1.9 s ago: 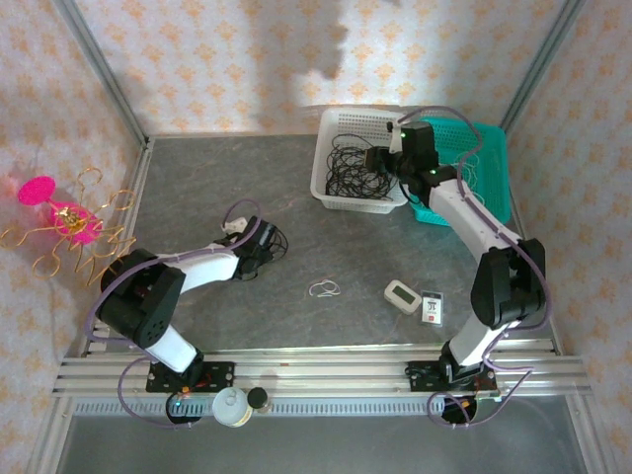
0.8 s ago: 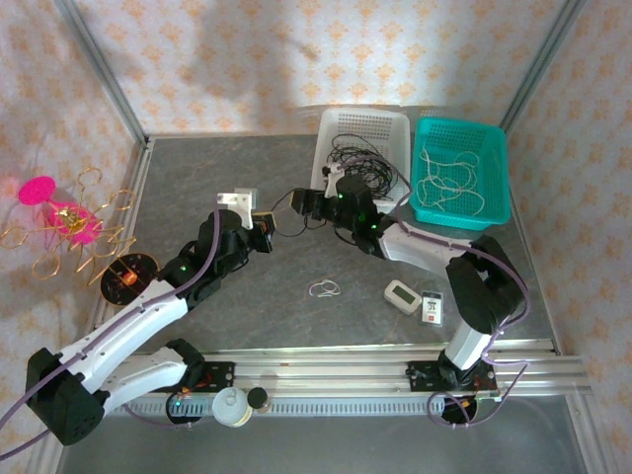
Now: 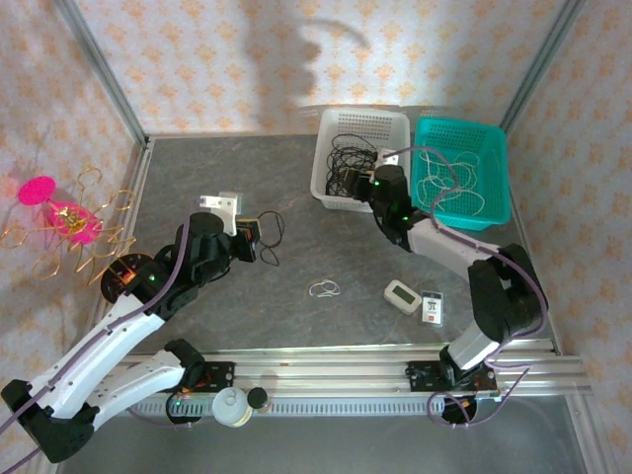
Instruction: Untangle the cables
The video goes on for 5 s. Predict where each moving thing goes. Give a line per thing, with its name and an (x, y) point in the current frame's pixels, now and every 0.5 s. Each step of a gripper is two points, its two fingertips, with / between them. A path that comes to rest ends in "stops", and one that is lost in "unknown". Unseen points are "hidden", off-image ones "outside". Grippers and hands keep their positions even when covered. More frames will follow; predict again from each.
black cable: (271, 236) (276, 235) (277, 232) (277, 229) (282, 230) (282, 231) (282, 231) (293, 214) (312, 201) (330, 242) (327, 243)
robot's left gripper: (256, 222)/(256, 222) (258, 223)/(258, 223) (259, 219)/(259, 219) (260, 218)/(260, 218) (261, 219)/(261, 219) (263, 220)/(263, 220) (263, 217)/(263, 217) (261, 236)/(261, 236) (281, 249)/(281, 249) (305, 263)/(305, 263) (309, 243)/(309, 243)
robot's right gripper: (351, 172)/(366, 174) (323, 205)/(335, 205) (303, 238)/(313, 237) (293, 245)/(302, 244) (303, 232)/(311, 231) (294, 243)/(302, 243) (289, 240)/(290, 240) (329, 172)/(329, 172) (360, 124)/(360, 124) (379, 117)/(378, 120) (386, 117)/(385, 121)

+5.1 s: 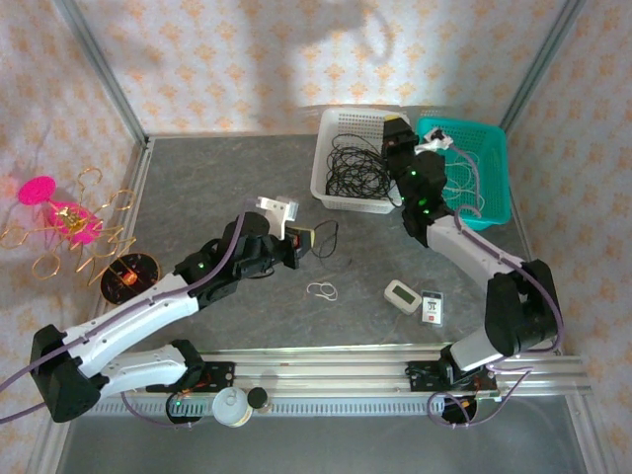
black cable: (325, 240) (361, 149) (360, 159) (359, 170) stops
white cable: (323, 291) (323, 291) (323, 291) (323, 291) (323, 291) (323, 291) (323, 292) (325, 289) (325, 266) (324, 242) (325, 236)
robot's left gripper: (312, 233)/(312, 233) (343, 142)/(343, 142) (358, 115)/(358, 115) (349, 150)/(353, 151) (307, 178)/(326, 180) (286, 273)/(301, 277) (299, 284)/(311, 289) (305, 284)/(314, 288) (308, 269)/(308, 269) (308, 234)/(308, 234) (308, 231)/(308, 231)
robot's right gripper: (388, 117)/(388, 121) (423, 128)/(431, 134) (398, 172)/(412, 179) (379, 228)/(391, 232) (349, 265)/(363, 265) (353, 255)/(367, 255) (354, 254)/(368, 255) (354, 255)/(369, 255) (357, 252)/(371, 253) (364, 244)/(371, 252) (345, 238)/(347, 249)

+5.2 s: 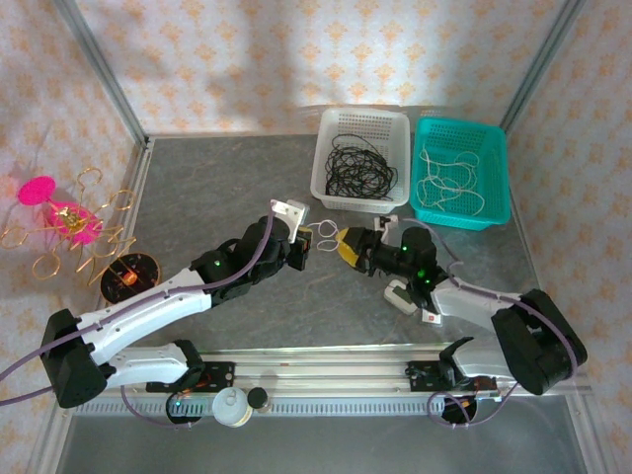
white cable: (325, 235) (322, 232) (322, 233) (320, 229) (315, 222) (306, 220) (312, 226) (314, 228) (315, 228) (315, 228) (315, 223)
robot's left gripper: (308, 231)/(308, 231) (309, 233)/(309, 233) (308, 233)/(309, 233) (304, 230)/(304, 230) (282, 213)/(282, 213) (285, 215)/(285, 215) (294, 221)/(294, 221) stops
robot's right gripper: (337, 237)/(338, 247) (329, 237)/(329, 243) (328, 238)/(328, 238) (334, 242)/(334, 242) (381, 236)/(381, 237) (360, 227)/(364, 233) (328, 232)/(328, 241) (322, 228)/(320, 238) (316, 234)/(315, 241) (316, 232)/(315, 237) (317, 237)/(317, 237)

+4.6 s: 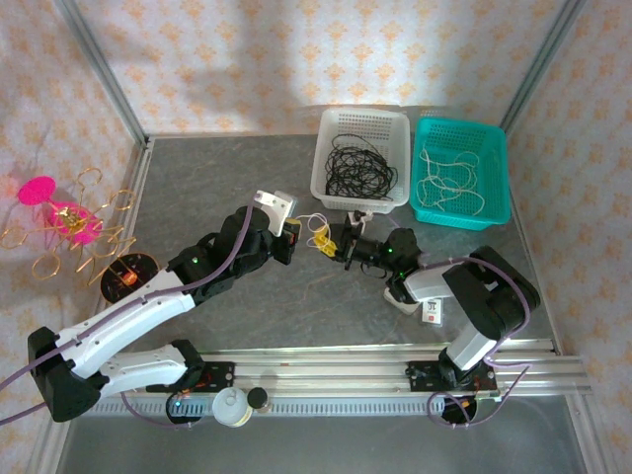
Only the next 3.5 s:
white cable: (315, 228) (315, 221) (344, 204) (403, 170) (416, 156) (435, 163) (437, 181) (438, 185)
robot's left gripper: (297, 223)/(297, 223) (290, 218)/(290, 218) (285, 226)/(285, 226) (291, 246)/(291, 246) (304, 253)/(304, 253) (301, 252)/(307, 255) (299, 253)/(306, 256) (278, 240)/(289, 242)
robot's right gripper: (315, 233)/(314, 237) (330, 232)/(330, 232) (409, 184)/(409, 184) (441, 147)/(441, 147) (452, 123)/(452, 123) (487, 119)/(488, 119) (478, 166)/(489, 173) (440, 227)/(460, 234)

